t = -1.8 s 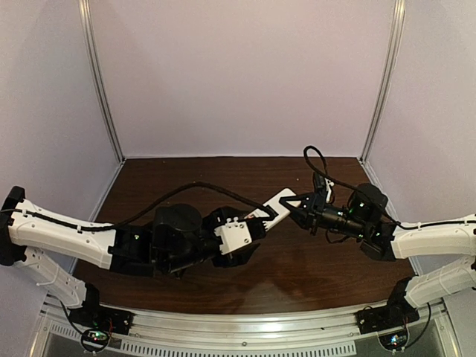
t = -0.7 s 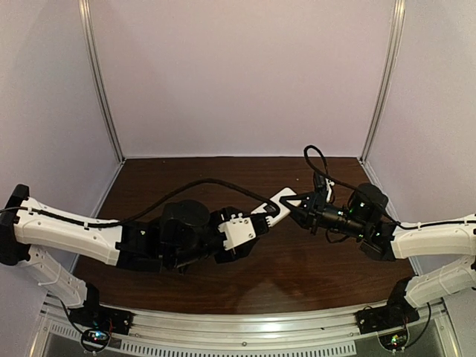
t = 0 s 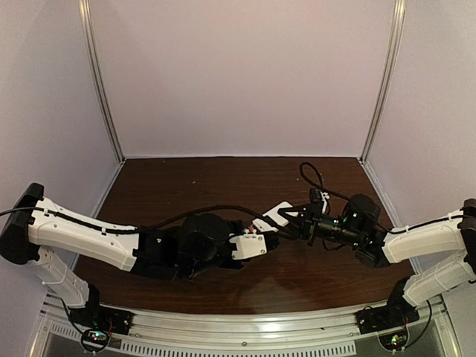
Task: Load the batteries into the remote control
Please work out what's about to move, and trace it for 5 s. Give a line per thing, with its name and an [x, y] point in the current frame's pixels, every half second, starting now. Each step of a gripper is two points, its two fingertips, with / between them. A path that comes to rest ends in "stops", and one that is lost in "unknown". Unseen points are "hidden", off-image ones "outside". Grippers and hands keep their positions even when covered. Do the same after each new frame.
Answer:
white remote control with red keypad: [271, 221] [270, 224] [270, 228] [271, 223] [271, 213] [272, 198] [273, 203] stops
orange and black battery: [255, 230] hidden hidden [258, 231] [258, 222] [257, 211] [258, 218] [259, 221] stops
orange and black battery: [251, 231] hidden hidden [255, 234] [255, 224] [254, 214] [255, 222] [256, 225] stops
robot's left gripper: [251, 225]/[255, 242] [251, 228]/[253, 241] [251, 232]/[252, 241] [249, 230]/[250, 251] [233, 215]/[241, 249] [201, 176]/[223, 202] [237, 206]/[244, 217] [245, 209]/[251, 217] [247, 216]/[250, 221] stops
robot's right gripper: [279, 211]/[278, 215] [280, 212]/[279, 216] [280, 216]/[279, 220] [280, 214]/[279, 218] [283, 205]/[282, 209] [282, 185]/[281, 186] [280, 190]/[280, 191] [279, 193]/[279, 193] stops

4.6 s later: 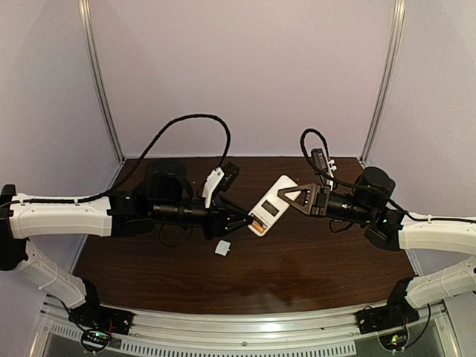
white remote control with red keypad: [273, 206] [274, 206] [279, 207] [293, 214] [300, 217] [300, 218] [299, 219] stops
small white battery cover: [222, 248] [222, 248] [222, 248] [222, 248] [222, 248] [223, 248] [224, 252] [226, 258] [229, 259] [230, 252] [242, 236]
orange and black battery: [259, 222] [260, 222] [266, 221] [281, 227] [289, 230] [288, 231] [288, 231] [288, 231] [288, 231] [287, 231] [284, 232]
orange and black battery: [257, 225] [257, 225] [263, 224] [278, 230] [286, 233] [285, 234] [285, 234] [285, 234] [285, 234] [284, 233] [281, 233]
robot's left gripper: [248, 215]/[251, 220] [249, 216]/[251, 220] [228, 208]/[240, 232] [218, 227]/[218, 248] [221, 234]/[217, 253] [224, 237]/[218, 257] [224, 247]/[220, 261] [224, 252]/[225, 265] [226, 251]/[229, 272] [226, 254]/[229, 267] [237, 222]/[246, 235]
robot's right gripper: [278, 193]/[278, 194] [278, 194]/[278, 195] [290, 192]/[291, 193] [304, 202]/[305, 204] [307, 206]/[307, 207] [305, 206]/[306, 208] [305, 208]/[305, 209] [305, 208]/[306, 209] [305, 208]/[306, 209] stops

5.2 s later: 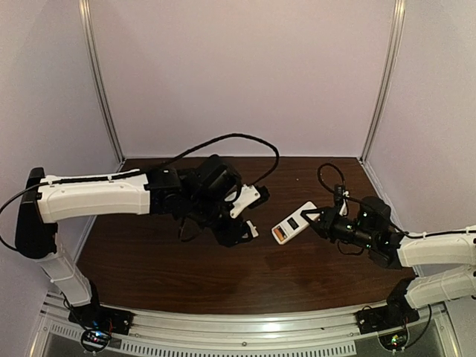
white remote control with red keypad: [295, 223] [286, 232] [281, 236] [278, 239] [277, 239] [278, 238] [278, 237] [279, 237] [279, 232] [276, 228] [269, 225]
small white battery cover: [251, 230] [257, 245] [262, 246] [262, 249] [262, 249] [262, 249] [263, 247] [263, 247] [263, 241] [259, 239] [253, 238]
orange and black battery: [281, 233] [271, 242] [267, 243] hidden hidden hidden hidden hidden hidden hidden hidden
orange and black battery: [278, 234] [268, 243] hidden hidden hidden hidden hidden hidden hidden hidden hidden
robot's left gripper: [241, 225]/[250, 238] [247, 239]/[256, 252] [251, 241]/[259, 254] [251, 241]/[259, 255] [252, 242]/[260, 256] [252, 242]/[260, 255] [253, 240]/[261, 254] [253, 240]/[262, 255] [248, 232]/[264, 259] [233, 219]/[250, 246] [236, 227]/[247, 238]
robot's right gripper: [302, 214]/[303, 216] [293, 223]/[294, 226] [286, 228]/[287, 230] [283, 230]/[284, 232] [282, 230]/[283, 232] [282, 229]/[283, 232] [283, 228]/[284, 231] [284, 229]/[285, 232] [285, 224]/[285, 226] [287, 220]/[287, 222] [277, 213]/[277, 215]

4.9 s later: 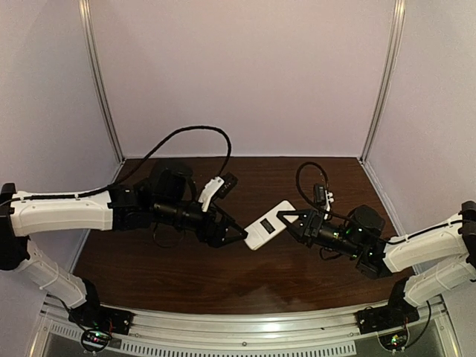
white remote control with red keypad: [270, 225] [266, 226] [264, 226] [261, 227] [262, 229] [260, 238] [257, 243] [255, 243] [253, 244] [252, 244] [255, 238]
small white battery cover: [254, 238] [250, 239] [248, 239] [245, 239] [246, 242] [245, 252] [243, 258] [240, 257] [238, 257] [238, 258] [242, 254]
robot's left gripper: [234, 223]/[246, 235] [241, 228]/[249, 237] [244, 234]/[248, 239] [241, 229]/[249, 240] [221, 203]/[226, 229] [236, 256]/[233, 274] [237, 255]/[235, 268] [239, 259]/[238, 265] [238, 261]/[237, 264] [239, 263]/[238, 267] [233, 227]/[233, 260]
robot's right gripper: [279, 214]/[279, 216] [274, 214]/[274, 216] [272, 214]/[272, 216] [270, 215]/[269, 217] [271, 218]/[271, 221] [265, 225]/[265, 228] [263, 229]/[263, 232] [262, 229]/[261, 232] [259, 231]/[258, 235] [257, 233]/[257, 236] [259, 225]/[259, 227]

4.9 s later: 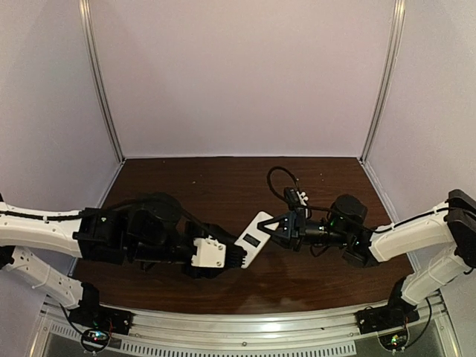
white remote control with red keypad: [255, 239] [257, 229] [260, 228] [262, 222] [262, 222] [258, 213] [259, 207] [262, 207] [261, 208] [262, 209] [267, 232]
small white battery cover: [242, 256] [245, 245] hidden hidden [249, 237] [245, 230] hidden hidden hidden hidden hidden
robot's left gripper: [236, 238]/[234, 264] [228, 193]/[250, 229] [253, 208]/[275, 235] [253, 212]/[270, 229] [259, 214]/[273, 228] [252, 209]/[265, 221] [263, 198]/[266, 215] [268, 199]/[268, 216] [266, 198]/[267, 217] [212, 157]/[226, 176] [173, 176]/[197, 179]
robot's right gripper: [259, 226]/[259, 228] [263, 216]/[264, 217] [266, 215]/[268, 216] [267, 211]/[269, 213] [268, 211]/[270, 213] [277, 188]/[285, 194] [287, 184]/[285, 173] [271, 193]/[268, 178] [267, 193]/[265, 181] [264, 187]/[272, 181] [254, 220]/[267, 213]

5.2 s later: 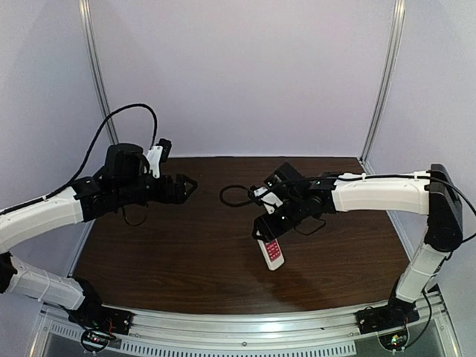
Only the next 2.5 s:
white remote control with red keypad: [269, 246] [271, 254] [272, 259] stops
robot's left gripper: [172, 182]/[196, 185] [171, 191]/[195, 194] [170, 193]/[194, 196] [168, 193]/[192, 196] [171, 177]/[196, 180] [180, 174]/[202, 177]
robot's right gripper: [256, 235]/[268, 227] [252, 244]/[265, 236] [256, 253]/[268, 244] [253, 254]/[268, 244] [244, 234]/[266, 223] [294, 195]/[314, 195]

